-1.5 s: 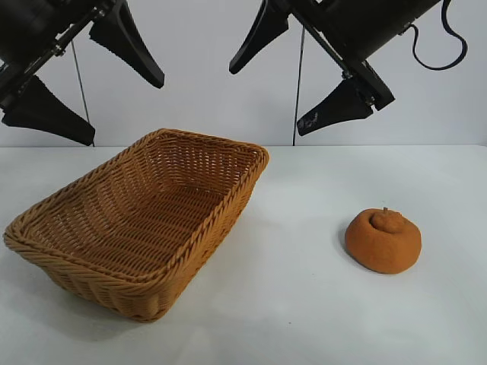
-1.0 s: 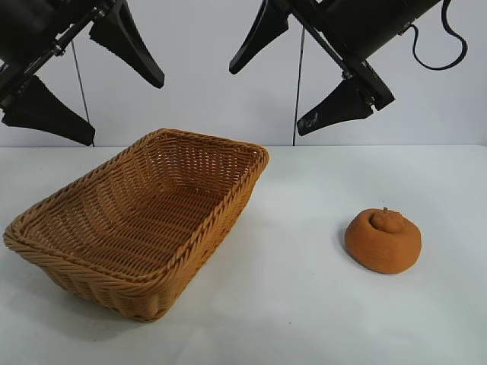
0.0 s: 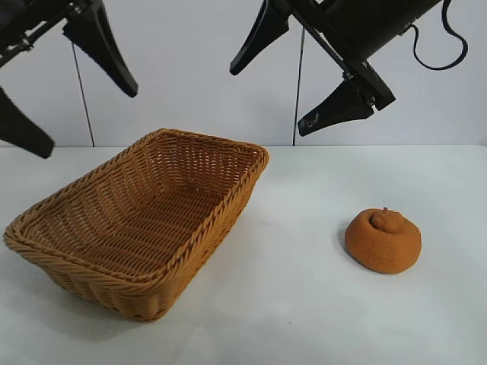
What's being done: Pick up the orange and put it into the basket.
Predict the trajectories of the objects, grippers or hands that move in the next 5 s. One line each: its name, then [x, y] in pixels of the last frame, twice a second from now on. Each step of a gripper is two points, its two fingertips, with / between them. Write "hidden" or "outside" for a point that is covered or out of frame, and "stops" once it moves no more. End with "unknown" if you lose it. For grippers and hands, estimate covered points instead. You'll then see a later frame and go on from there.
brown wicker basket: [139, 224] [139, 224] [139, 224] [139, 224] [139, 224] [159, 216] [165, 177] [159, 171] [172, 195] [175, 208] [177, 223]
robot's left gripper: [69, 144]/[123, 108] outside/[65, 166] [26, 268]/[87, 228] [51, 305]/[105, 268] [52, 323]/[84, 299] [79, 295]/[87, 288] [69, 215]/[76, 211] [52, 194]/[60, 191] [72, 199]/[79, 197] [84, 231]/[91, 230] [67, 232]/[111, 223]

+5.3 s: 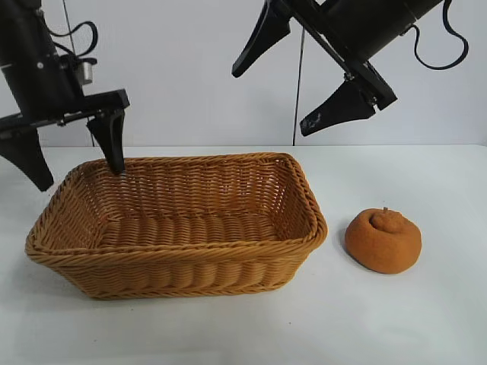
robot's left gripper: [62, 193]/[109, 185] outside/[44, 147] outside/[7, 128] outside outside stops
robot's right gripper: [250, 92]/[293, 128] [250, 92]/[293, 128] [250, 93]/[293, 128] [250, 93]/[293, 128] [250, 93]/[293, 129] [250, 93]/[293, 128] [250, 93]/[293, 128] [249, 93]/[292, 129] [332, 109]/[385, 119] [374, 145]/[428, 152] [359, 224]/[409, 232]

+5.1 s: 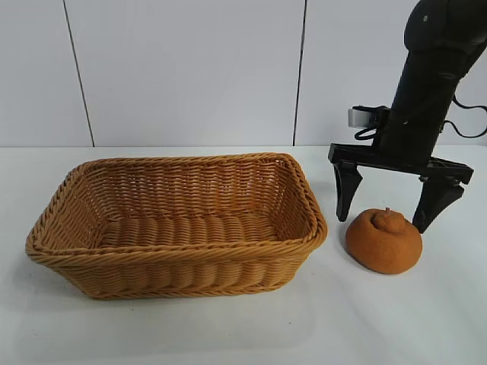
plush orange: [384, 241] [383, 236] [391, 172] [353, 123] [217, 113] [189, 176] [186, 215] [186, 220] stops
robot's right gripper: [359, 229]/[409, 236] [385, 233]/[390, 234] [395, 173]/[395, 173] [364, 111]/[364, 111] [229, 99]/[229, 99] [195, 187]/[195, 187] [175, 210]/[214, 215] [177, 153]/[230, 158] [257, 114]/[306, 114] [404, 102]/[454, 102] [439, 133]/outside

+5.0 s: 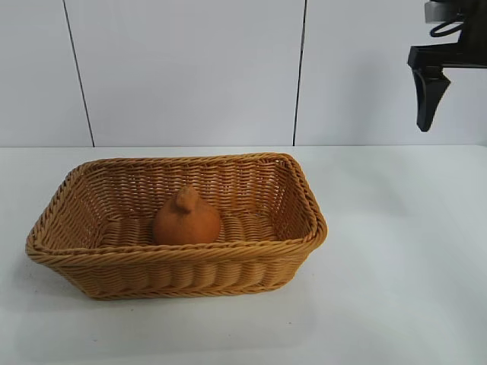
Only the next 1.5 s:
robot's right gripper: [443, 136]/outside outside outside outside

